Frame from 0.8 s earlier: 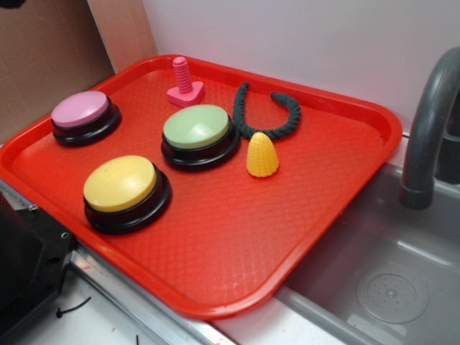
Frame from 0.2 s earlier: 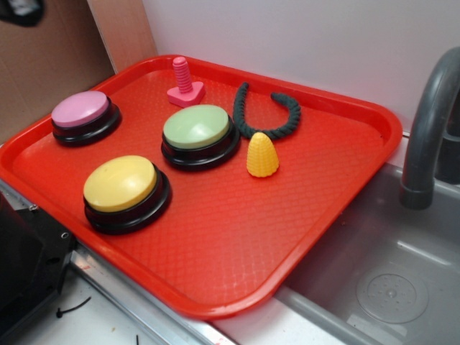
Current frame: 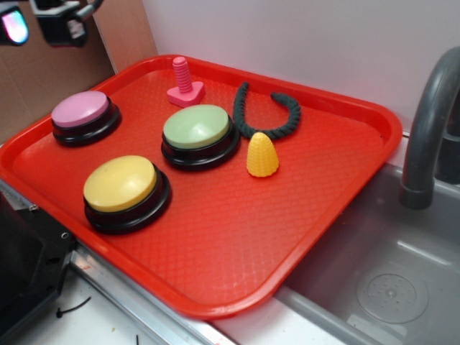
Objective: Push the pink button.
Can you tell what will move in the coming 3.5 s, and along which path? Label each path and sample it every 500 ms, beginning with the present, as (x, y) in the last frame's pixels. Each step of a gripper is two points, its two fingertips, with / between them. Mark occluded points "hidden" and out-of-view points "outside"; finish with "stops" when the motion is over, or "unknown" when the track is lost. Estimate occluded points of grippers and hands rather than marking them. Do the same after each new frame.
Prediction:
robot's right gripper: (19, 44)/(68, 46) (17, 78)/(70, 72) (39, 97)/(88, 95) (51, 106)/(99, 104) (34, 94)/(83, 93) (15, 75)/(66, 75) outside/(51, 61) outside/(41, 48)

